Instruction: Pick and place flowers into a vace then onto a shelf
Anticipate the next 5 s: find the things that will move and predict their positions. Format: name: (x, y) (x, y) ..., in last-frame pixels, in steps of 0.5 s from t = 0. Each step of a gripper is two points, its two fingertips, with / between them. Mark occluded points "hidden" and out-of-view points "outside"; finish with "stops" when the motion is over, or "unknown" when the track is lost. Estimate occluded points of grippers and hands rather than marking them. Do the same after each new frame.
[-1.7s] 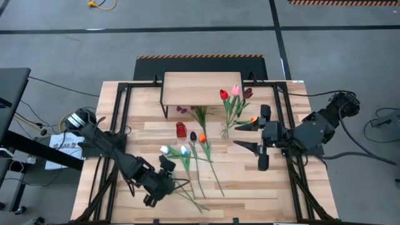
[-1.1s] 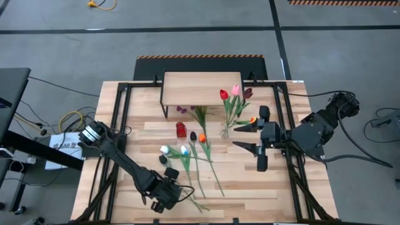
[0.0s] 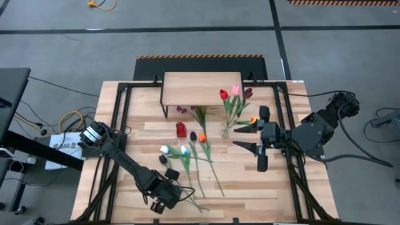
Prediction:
yellow tulip: (177, 193) (179, 181) (181, 169) (184, 165) (186, 166) (186, 167) stops
robot's left gripper: (172, 194)/(172, 195) (168, 181)/(168, 181) (174, 166)/(174, 166) (180, 158)/(180, 158) (179, 161)/(179, 161) (182, 165)/(182, 165) (184, 165)/(184, 165) (183, 167)/(183, 167) stops
robot's right gripper: (233, 142)/(233, 132) (233, 141)/(233, 132) (235, 138)/(235, 130) (228, 151)/(228, 142) (203, 178)/(203, 170) (187, 186)/(187, 179) (183, 182)/(183, 176) (184, 186)/(184, 179) (187, 184)/(187, 177) (186, 179)/(185, 172) (185, 177)/(184, 170)

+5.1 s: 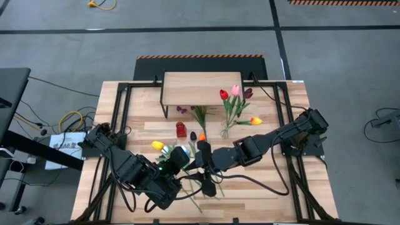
yellow tulip: (185, 170) (185, 170) (184, 168) (184, 166) (185, 164) (195, 131) (221, 101) (241, 87) (244, 91) (236, 97) (231, 102)
robot's left gripper: (181, 167)/(181, 167) (182, 166)/(182, 166) (182, 165)/(182, 165) (187, 161)/(184, 166) (189, 156)/(185, 166) (176, 148)/(176, 164) (158, 112)/(159, 130) (161, 86)/(162, 103) (154, 84)/(158, 97) (150, 90)/(152, 100) (155, 91)/(157, 102)
robot's right gripper: (184, 176)/(184, 169) (184, 172)/(184, 166) (184, 169)/(184, 169) (185, 169)/(185, 169) (188, 168)/(188, 168) (193, 141)/(193, 141) (233, 95)/(233, 95) (243, 91)/(243, 91) (242, 93)/(242, 93) (235, 100)/(235, 100) (230, 104)/(230, 104)

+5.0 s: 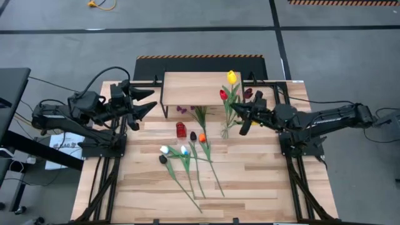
yellow tulip: (231, 102) (231, 102) (231, 103) (230, 102) (229, 102) (229, 102) (230, 103) (229, 105) (229, 107) stops
robot's left gripper: (155, 91)/(157, 102) (155, 92)/(157, 103) (155, 93)/(157, 103) (155, 93)/(157, 103) (167, 96)/(170, 107) (176, 101)/(178, 113) (192, 95)/(195, 106) (220, 93)/(221, 105) (227, 89)/(229, 101) stops
robot's right gripper: (230, 104)/(230, 104) (228, 105)/(228, 105) (232, 105)/(232, 105) (232, 104)/(232, 104) (230, 104)/(230, 104) (230, 105)/(230, 105) (230, 105)/(230, 105) (229, 108)/(229, 108) (229, 109)/(229, 109) (228, 112)/(228, 112) (228, 113)/(228, 113)

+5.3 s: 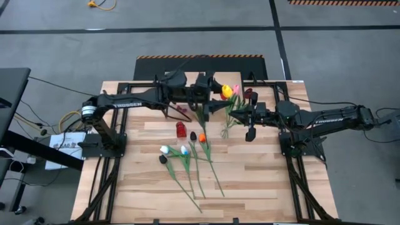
yellow tulip: (229, 110) (228, 111) (228, 111) (227, 110) (225, 108) (225, 108) (225, 109) (227, 111) (227, 113) (226, 116) (227, 118)
robot's left gripper: (233, 90)/(233, 102) (234, 94)/(234, 101) (234, 98)/(234, 99) (232, 96)/(232, 96) (229, 93)/(229, 93) (230, 93)/(230, 93) (230, 95)/(230, 95) (234, 99)/(234, 99) (234, 99)/(234, 99) (233, 101)/(233, 105) (230, 107)/(229, 112)
robot's right gripper: (228, 113)/(228, 113) (228, 114)/(228, 114) (228, 114)/(228, 113) (228, 116)/(229, 109) (232, 117)/(232, 109) (249, 116)/(248, 108) stops

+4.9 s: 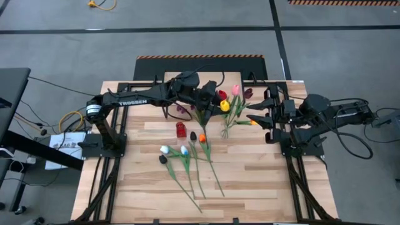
yellow tulip: (226, 117) (229, 119) (232, 122) stops
robot's left gripper: (230, 106)/(229, 112) (229, 108)/(228, 113) (227, 111)/(226, 118) (217, 112)/(215, 120) (184, 94)/(181, 104) (152, 87)/(150, 98) (131, 92)/(130, 103) (125, 95)/(124, 106) (125, 97)/(124, 108) stops
robot's right gripper: (246, 115)/(246, 108) (246, 115)/(246, 108) (246, 116)/(245, 108) (242, 113)/(243, 106) (237, 112)/(239, 105) (223, 118)/(225, 111) (203, 144)/(205, 137) (187, 168)/(189, 161) (185, 179)/(187, 172) (208, 183)/(212, 178) (212, 189)/(216, 186)

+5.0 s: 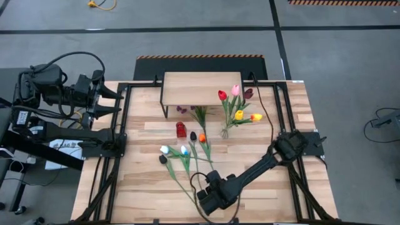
orange tulip: (211, 162) (211, 162) (211, 162) (211, 162) (212, 170) (221, 171) (195, 146) (175, 102) (160, 90) stops
robot's left gripper: (125, 99)/(123, 110) (125, 99)/(123, 110) (125, 99)/(123, 109) (125, 99)/(123, 110) (125, 100)/(123, 110) (125, 100)/(123, 110) (126, 98)/(124, 107) (131, 85)/(130, 93) (150, 84)/(144, 95) (158, 82)/(152, 94) (158, 85)/(154, 94)
robot's right gripper: (212, 189)/(216, 186) (217, 187)/(221, 185) (218, 186)/(222, 183) (221, 188)/(223, 187) (225, 193)/(225, 193) (232, 196)/(232, 196) (211, 174)/(211, 174) (200, 128)/(200, 128) (179, 115)/(179, 115) stops

